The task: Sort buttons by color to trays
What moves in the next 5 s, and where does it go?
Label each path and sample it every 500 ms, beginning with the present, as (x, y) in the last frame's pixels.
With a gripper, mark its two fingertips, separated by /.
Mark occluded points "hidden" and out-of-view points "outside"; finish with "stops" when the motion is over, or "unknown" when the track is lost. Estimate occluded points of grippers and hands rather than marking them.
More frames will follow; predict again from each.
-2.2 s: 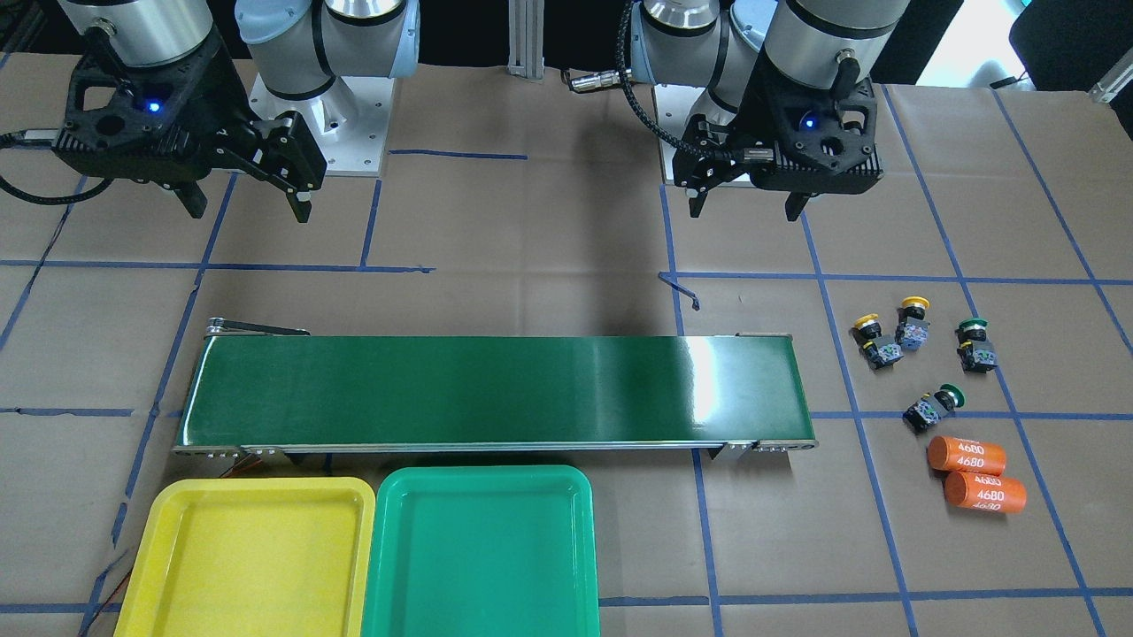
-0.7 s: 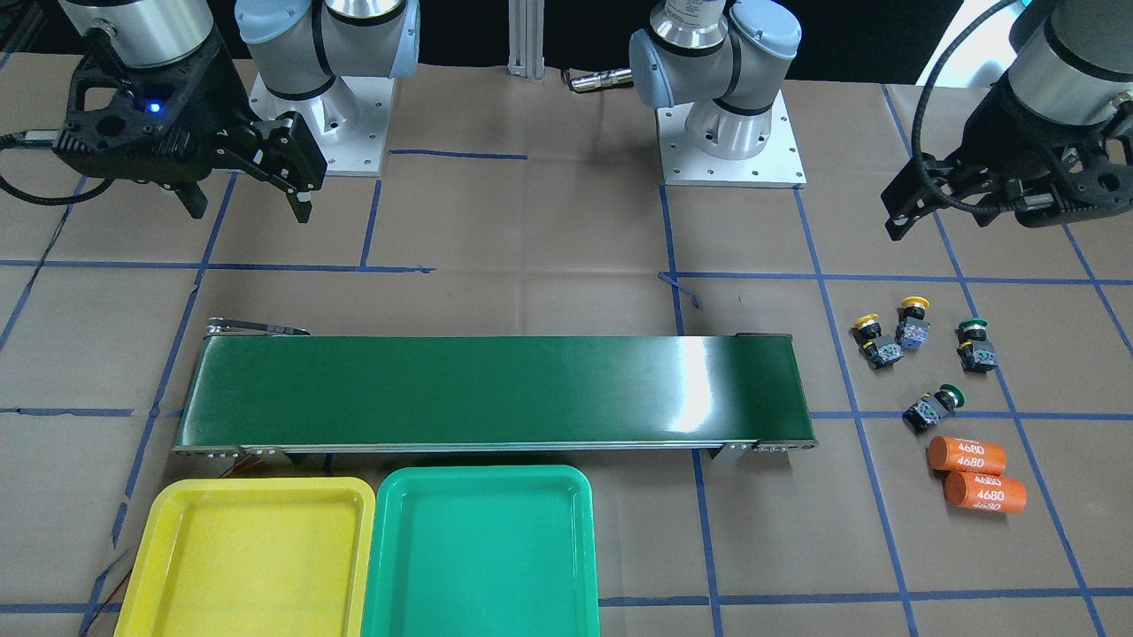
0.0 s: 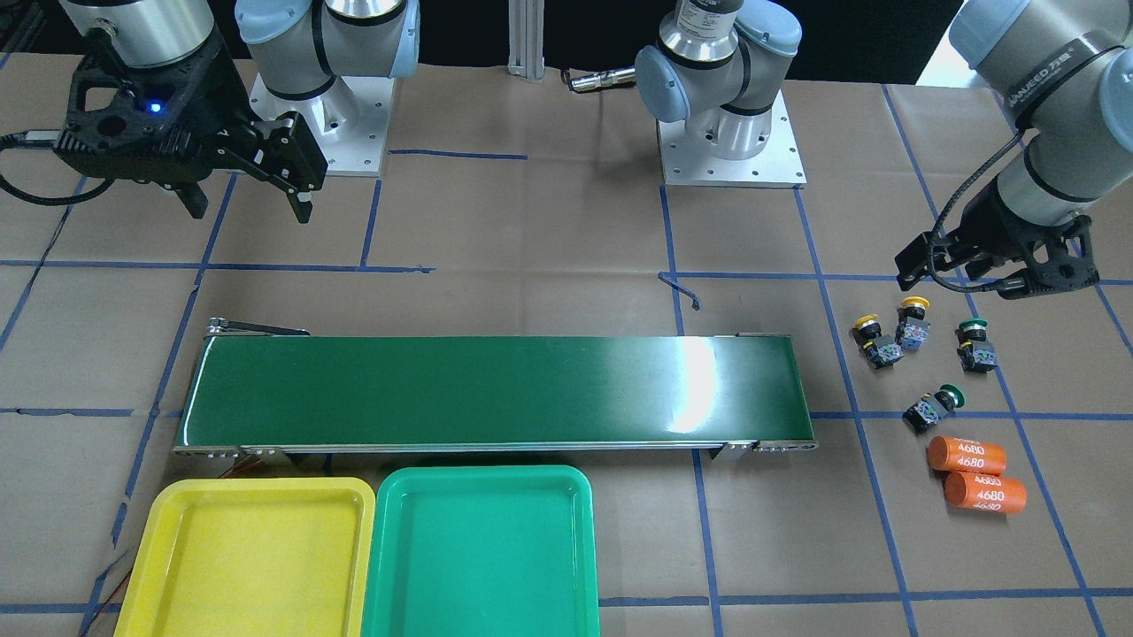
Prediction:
yellow push button: (876, 341) (876, 341) (876, 341) (876, 341) (876, 341) (871, 347) (852, 366) (817, 380) (733, 377) (697, 378) (666, 378)
robot's left gripper: (966, 271)/(902, 281) (929, 313)/(875, 319) (900, 345)/(849, 347) (898, 339)/(848, 343) (877, 340)/(843, 343) (874, 346)/(851, 348) (882, 369)/(853, 365) (813, 384)/(786, 367) (741, 388)/(728, 360) (696, 388)/(695, 359) (681, 398)/(683, 358)
robot's right gripper: (301, 218)/(205, 213) (301, 218)/(205, 213) (301, 218)/(205, 213) (301, 218)/(205, 213) (301, 217)/(206, 213) (303, 216)/(207, 212) (312, 211)/(213, 219) (348, 200)/(262, 237) (375, 185)/(332, 249) (394, 212)/(378, 277) (401, 227)/(386, 290)

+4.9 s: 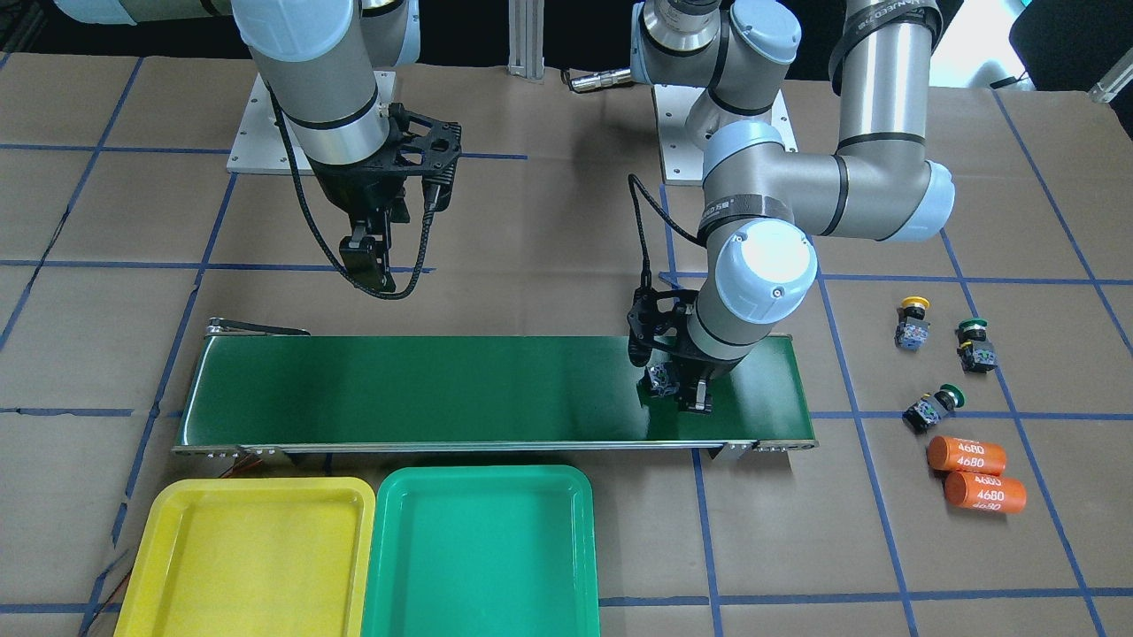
yellow push button: (673, 379) (639, 378) (606, 377) (571, 378) (531, 381) (491, 385) (447, 389) (388, 395) (330, 401) (282, 474) (247, 539)
yellow push button: (912, 324) (912, 324) (912, 324) (914, 325) (923, 331) (932, 336) (915, 342) (825, 349) (735, 357) (707, 364) (683, 370)
robot's left gripper: (680, 394)/(682, 362) (730, 404)/(723, 349) (882, 379)/(841, 324) (953, 353)/(900, 314) (938, 347)/(888, 323) (918, 341)/(894, 332) (937, 356)/(912, 344) (852, 378)/(832, 353) (731, 372)/(723, 345) (710, 380)/(704, 352) (736, 396)/(717, 333)
robot's right gripper: (400, 226)/(386, 289) (403, 231)/(392, 294) (411, 254)/(404, 317) (469, 301)/(469, 360) (497, 339)/(496, 397) (479, 356)/(482, 411) (440, 376)/(440, 419) (391, 391)/(390, 418) (312, 387)/(308, 415) (248, 460)/(242, 492) (229, 530)/(224, 563)

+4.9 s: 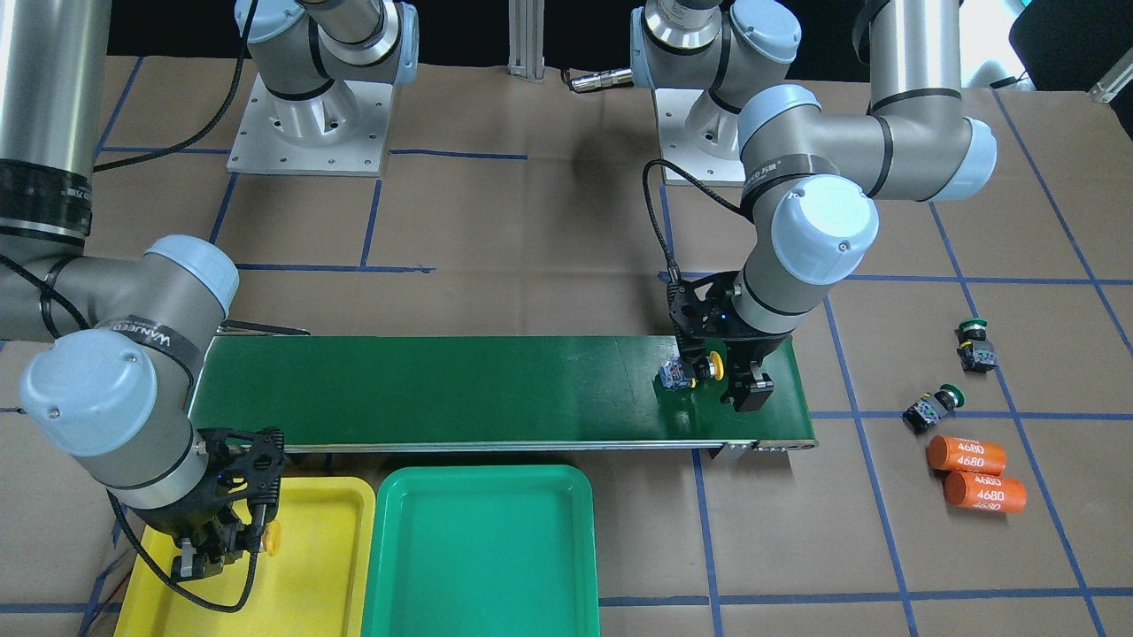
yellow push button: (690, 370) (654, 370) (617, 371) (580, 372) (548, 372) (513, 371) (473, 369) (428, 374) (371, 399) (314, 424) (265, 463)
green push button: (975, 345) (975, 345) (975, 345) (975, 345) (975, 345) (965, 348) (928, 360) (882, 369) (814, 371) (746, 373) (684, 375)
robot's left gripper: (722, 395)/(708, 336) (850, 388)/(808, 330) (992, 366)/(930, 324) (1018, 359)/(957, 334) (1011, 363)/(955, 346) (985, 357)/(958, 349) (994, 360)/(967, 347) (875, 386)/(853, 361) (739, 395)/(728, 365) (699, 386)/(693, 358) (709, 391)/(696, 351)
robot's right gripper: (227, 524)/(222, 557) (232, 512)/(223, 571) (266, 429)/(249, 508) (378, 338)/(365, 408) (452, 338)/(444, 404) (499, 357)/(497, 420) (466, 355)/(464, 418) (432, 355)/(428, 410) (389, 374)/(386, 402) (317, 389)/(312, 419) (242, 487)/(236, 522)

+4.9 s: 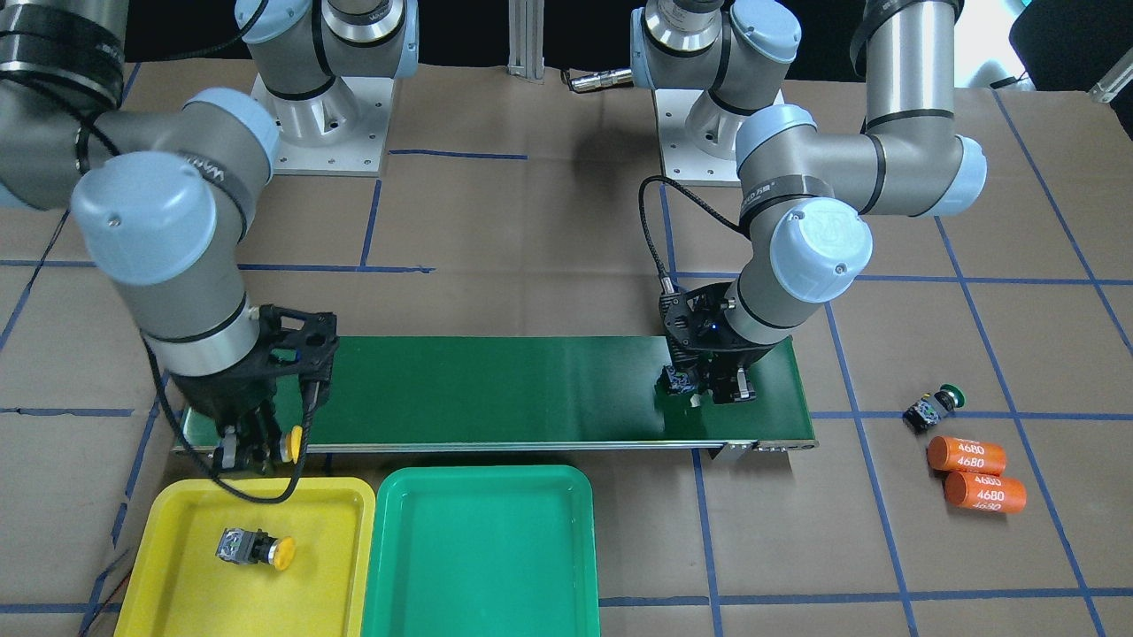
yellow push button: (269, 444) (249, 534) (235, 598) stops
green push button: (692, 375) (655, 375) (618, 376) (579, 377) (538, 376) (499, 375) (461, 377) (425, 379) (388, 382) (355, 394) (373, 434)
green push button: (933, 409) (933, 409) (933, 409) (933, 409) (933, 409) (933, 409) (934, 408) (936, 408) (938, 407) (872, 386) (810, 376)
robot's left gripper: (704, 390)/(694, 352) (773, 400)/(738, 339) (893, 394)/(840, 340) (945, 386)/(887, 338) (958, 391)/(899, 349) (969, 402)/(911, 367) (954, 411)/(900, 377) (945, 419)/(901, 391) (938, 417)/(914, 401) (890, 398)/(867, 378) (772, 384)/(759, 358)
robot's right gripper: (257, 460)/(252, 494) (218, 561)/(210, 598) (232, 563)/(217, 620) (268, 478)/(241, 563) (413, 348)/(397, 423) (460, 315)/(449, 382) (456, 347)/(454, 407) (425, 356)/(421, 413) (392, 374)/(388, 402) (350, 384)/(345, 414) (346, 449)/(339, 484)

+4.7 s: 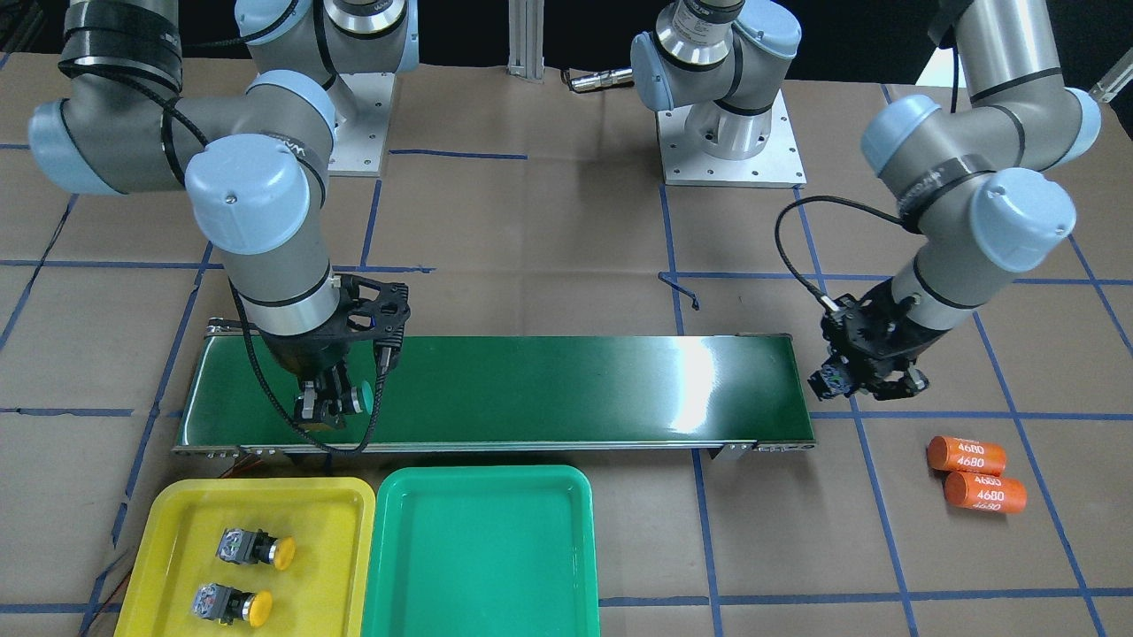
green push button: (340, 400) (400, 461) (460, 523) (487, 544) stops
green push button: (839, 375) (786, 377) (733, 380) (690, 382) (654, 382) (618, 382) (588, 381) (558, 381) (520, 381) (477, 382) (434, 391)
orange cylinder marked 4680: (967, 455) (967, 455) (967, 455) (967, 455) (967, 455) (967, 455) (965, 452) (964, 449) (963, 443) (962, 436) (947, 425)
robot's left gripper: (833, 391)/(814, 367) (749, 384)/(740, 358) (752, 392)/(739, 355) (829, 408)/(795, 349) (935, 437)/(887, 379) (989, 475)/(948, 414) (986, 483)/(954, 422) (969, 477)/(941, 417) (958, 472)/(932, 413) (966, 464)/(938, 406) (959, 453)/(941, 416)
robot's right gripper: (340, 404)/(334, 436) (377, 484)/(370, 520) (474, 515)/(468, 552) (486, 495)/(474, 565) (447, 382)/(430, 460) (427, 302)/(412, 376) (467, 305)/(453, 373) (504, 330)/(495, 392) (501, 331)/(499, 390) (471, 340)/(470, 399) (435, 360)/(431, 402)

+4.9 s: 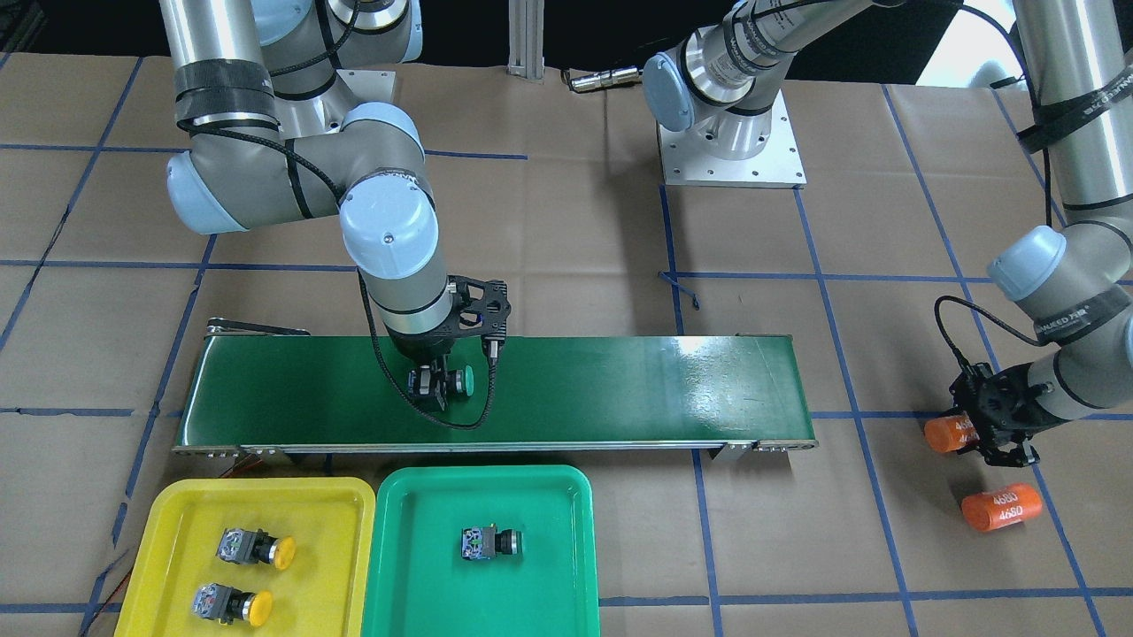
green push button: (443, 382) (401, 423) (360, 465) (354, 513) (429, 575) (462, 600) stops
orange cylinder marked 4680: (961, 430) (894, 408) (828, 387) (770, 372) (736, 372) (700, 373) (665, 375) (641, 375) (607, 375) (562, 375) (518, 375)
robot's left gripper: (960, 455)/(940, 414) (951, 440)/(935, 409) (871, 410)/(857, 375) (769, 392)/(758, 358) (756, 397)/(742, 354) (840, 411)/(802, 350) (963, 438)/(904, 382) (1047, 514)/(979, 456) (1057, 530)/(995, 476) (1032, 528)/(981, 476) (1013, 519)/(984, 487)
robot's right gripper: (443, 353)/(439, 403) (397, 376)/(393, 405) (336, 405)/(329, 436) (347, 511)/(339, 547) (427, 580)/(422, 618) (464, 560)/(457, 619) (419, 454)/(404, 539) (378, 303)/(362, 383) (373, 254)/(357, 328) (372, 253)/(361, 322) (367, 274)/(355, 339)

